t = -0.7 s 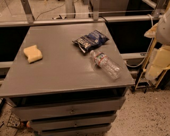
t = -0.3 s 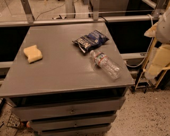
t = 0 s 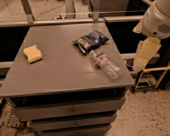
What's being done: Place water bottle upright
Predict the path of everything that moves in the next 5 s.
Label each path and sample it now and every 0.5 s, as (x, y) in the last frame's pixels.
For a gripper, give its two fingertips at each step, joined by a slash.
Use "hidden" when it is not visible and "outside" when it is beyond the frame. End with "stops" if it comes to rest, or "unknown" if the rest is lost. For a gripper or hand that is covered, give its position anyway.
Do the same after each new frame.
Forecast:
clear plastic water bottle: (107, 65) (107, 65) (107, 65) (107, 65) (107, 65) (107, 65) (106, 65) (106, 62) (106, 55) (106, 48) (106, 43)
robot gripper: (137, 70)/(133, 31) (113, 64)/(115, 32) (101, 64)/(111, 40) (95, 67)/(114, 49) (92, 68)/(113, 50) (90, 69)/(110, 51) (92, 69)/(105, 54) (93, 65)/(101, 54) (93, 57)/(100, 46) (94, 50)/(98, 40) (95, 44)/(97, 34)

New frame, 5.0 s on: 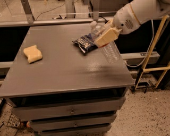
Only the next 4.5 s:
clear plastic water bottle: (106, 43) (103, 43) (101, 44) (99, 47) (99, 50) (98, 52) (98, 53) (98, 54) stops
robot gripper: (95, 44)/(97, 34) (95, 43)/(97, 33) (95, 44)/(98, 32) (93, 47)/(97, 36) (93, 49)/(96, 38) (92, 51)/(96, 40) (92, 52)/(96, 42) (92, 56)/(97, 40) (93, 60)/(98, 38) (93, 63)/(98, 37)

